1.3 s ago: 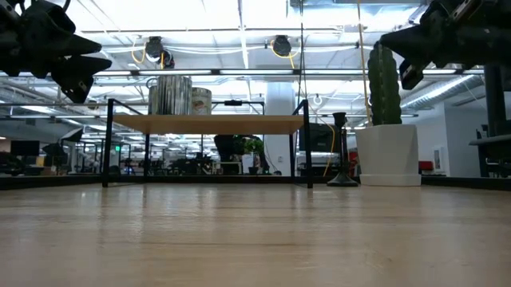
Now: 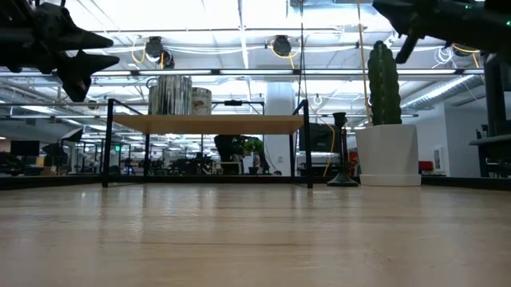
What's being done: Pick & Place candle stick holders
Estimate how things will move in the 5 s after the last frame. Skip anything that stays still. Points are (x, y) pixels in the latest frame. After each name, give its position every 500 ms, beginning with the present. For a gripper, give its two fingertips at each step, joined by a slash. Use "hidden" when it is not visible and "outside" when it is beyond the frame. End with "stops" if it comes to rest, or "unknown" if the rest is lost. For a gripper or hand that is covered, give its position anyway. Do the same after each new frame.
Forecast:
robot's left gripper: (118, 59)/(111, 44) (118, 62)/(111, 46) (118, 62)/(111, 47) (118, 61)/(111, 45) (96, 10)/outside (77, 2)/outside (87, 30)/(69, 9) (87, 33)/(68, 13) (87, 33)/(68, 13) (87, 32)/(68, 14) (95, 38)/(80, 20)
robot's right gripper: outside (332, 6)/(332, 7) (328, 9)/(328, 10) (322, 18)/(325, 24) (332, 41)/(337, 46) (334, 57)/(340, 60) (332, 69)/(340, 70) (330, 84)/(336, 84) (337, 92)/(341, 91) (336, 95)/(340, 94) (334, 95)/(339, 95)

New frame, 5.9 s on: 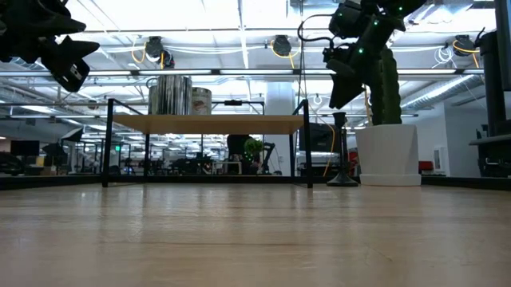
black candlestick holder: (341, 150) (341, 150) (341, 150) (339, 150) (339, 150) (339, 150) (337, 148) (335, 146) (335, 141) (341, 126) (347, 111)
robot's left gripper: (97, 46)/(82, 29) (97, 46)/(82, 29) (97, 46)/(82, 29) (97, 46)/(82, 29) (97, 46)/(82, 29) (97, 46)/(82, 29) (97, 46)/(82, 29) (96, 45)/(82, 29) (96, 45)/(82, 29) (94, 44)/(78, 26) (85, 36)/(66, 17)
robot's right gripper: (332, 101)/(338, 101) (337, 103)/(344, 103) (337, 109)/(344, 108) (336, 112)/(342, 113) (340, 113)/(343, 113) (338, 112)/(339, 112) (337, 105)/(337, 105) (335, 104)/(335, 104) (335, 101)/(335, 101) (344, 88)/(344, 88) (352, 66)/(352, 66)

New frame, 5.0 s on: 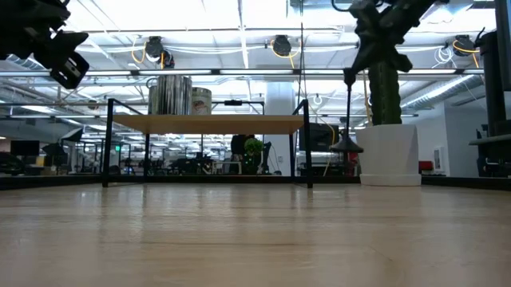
black candlestick holder: (347, 111) (329, 77) (311, 43) (290, 47) (287, 74) (288, 87) (287, 90) stops
robot's left gripper: (85, 36)/(66, 17) (75, 31)/(53, 11) (83, 36)/(64, 16) (84, 36)/(65, 17) (84, 36)/(65, 17) (84, 36)/(65, 17) (84, 36)/(65, 17) (85, 37)/(67, 18) (86, 36)/(68, 16) (95, 40)/(80, 21) (99, 42)/(87, 23)
robot's right gripper: (352, 66)/(352, 66) (360, 28)/(360, 28) outside (306, 9)/(306, 9) (299, 45)/(299, 45) (298, 53)/(298, 53) (298, 52)/(298, 52) (308, 63)/(309, 65) (305, 63)/(308, 70) (294, 65)/(298, 71) (285, 69)/(290, 76)

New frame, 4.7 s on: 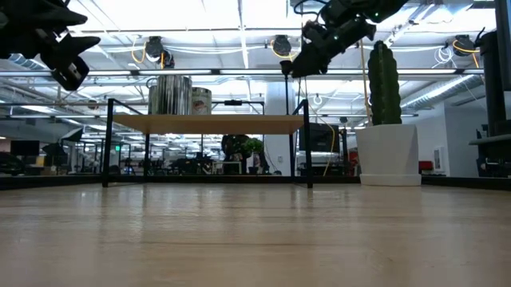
black candlestick holder: (287, 92) (287, 92) (287, 92) (287, 92) (283, 89) (278, 90) stops
robot's right gripper: (290, 66)/(294, 72) (283, 68)/(288, 75) (279, 63)/(284, 69) (280, 64)/(283, 69) (279, 62)/(281, 65) (276, 60)/(278, 63) (271, 63)/(274, 66) (270, 61)/(274, 67) (268, 54)/(273, 61) (277, 24)/(281, 32) (301, 11)/(302, 17)

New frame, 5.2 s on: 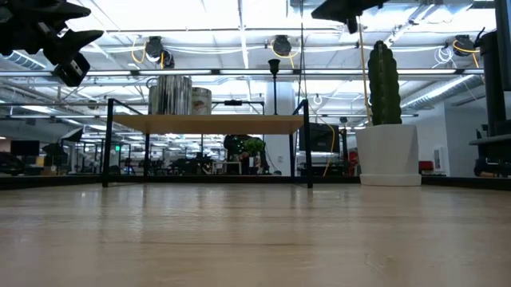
robot's left gripper: (101, 33)/(87, 13) (100, 5)/outside outside outside outside outside outside outside outside outside outside
robot's right gripper: (312, 12)/(312, 13) (344, 13)/(344, 13) (359, 30)/(359, 30) (368, 31)/(368, 31) stops

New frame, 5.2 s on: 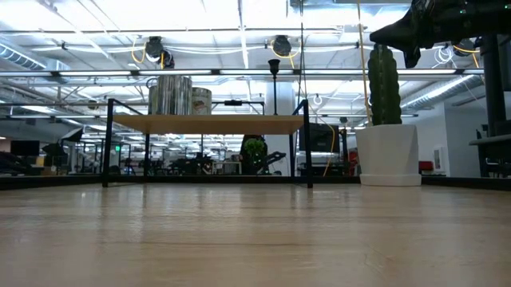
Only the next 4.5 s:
black candlestick holder: hidden hidden hidden hidden hidden hidden (37, 108) (81, 95) (154, 74) (227, 53)
robot's left gripper: outside outside outside outside outside outside outside outside outside (220, 14)/(221, 13)

